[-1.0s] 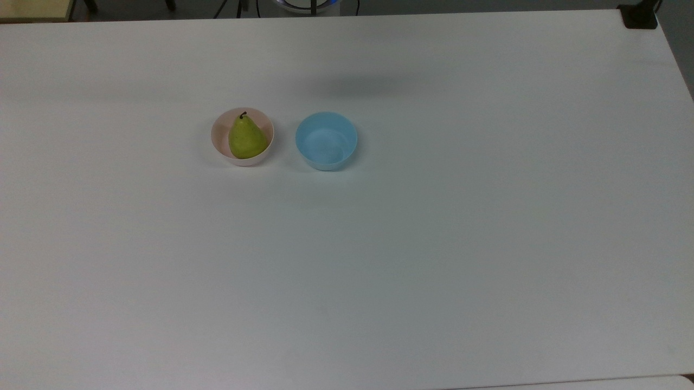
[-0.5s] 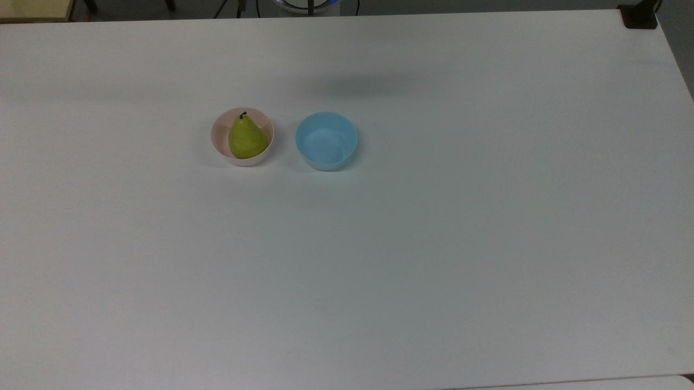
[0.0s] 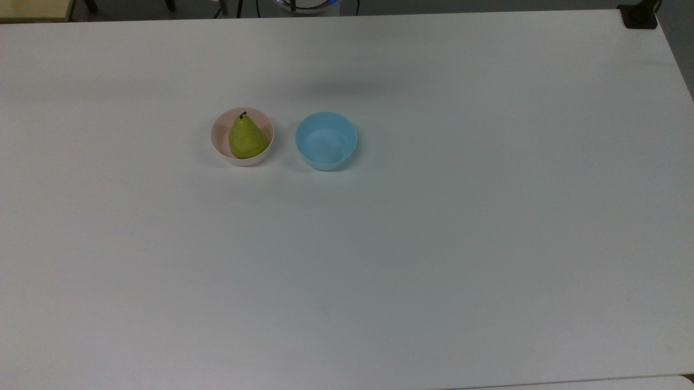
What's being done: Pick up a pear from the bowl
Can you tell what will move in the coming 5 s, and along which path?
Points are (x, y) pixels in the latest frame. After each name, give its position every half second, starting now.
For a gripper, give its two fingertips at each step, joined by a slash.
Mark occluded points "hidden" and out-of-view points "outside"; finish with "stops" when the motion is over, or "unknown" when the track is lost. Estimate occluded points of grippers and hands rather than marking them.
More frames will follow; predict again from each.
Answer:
green pear: (247, 136) (247, 136) (247, 136) (247, 136) (247, 136) (247, 136) (246, 135) (242, 122) (223, 106) (186, 123) (161, 158)
gripper: (225, 9)/(286, 4) (207, 27)/(263, 13) (217, 65)/(268, 51) (217, 104)/(263, 91) (220, 132)/(260, 122) (224, 143)/(261, 135) (230, 145)/(260, 138) (227, 124)/(258, 117) (208, 105)/(243, 99) (167, 124)/(202, 121) (144, 160)/(177, 159)

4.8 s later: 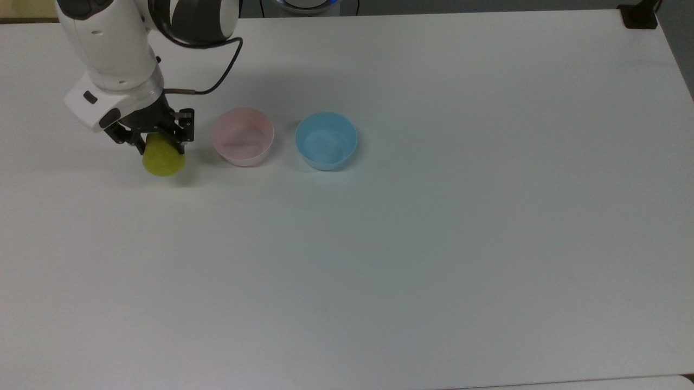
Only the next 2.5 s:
green pear: (163, 153) (157, 168) stops
gripper: (148, 153)/(182, 152) (142, 169)/(174, 168) (129, 167)/(175, 167) (157, 135)/(211, 136) (225, 95)/(282, 98) (253, 47)/(313, 51)

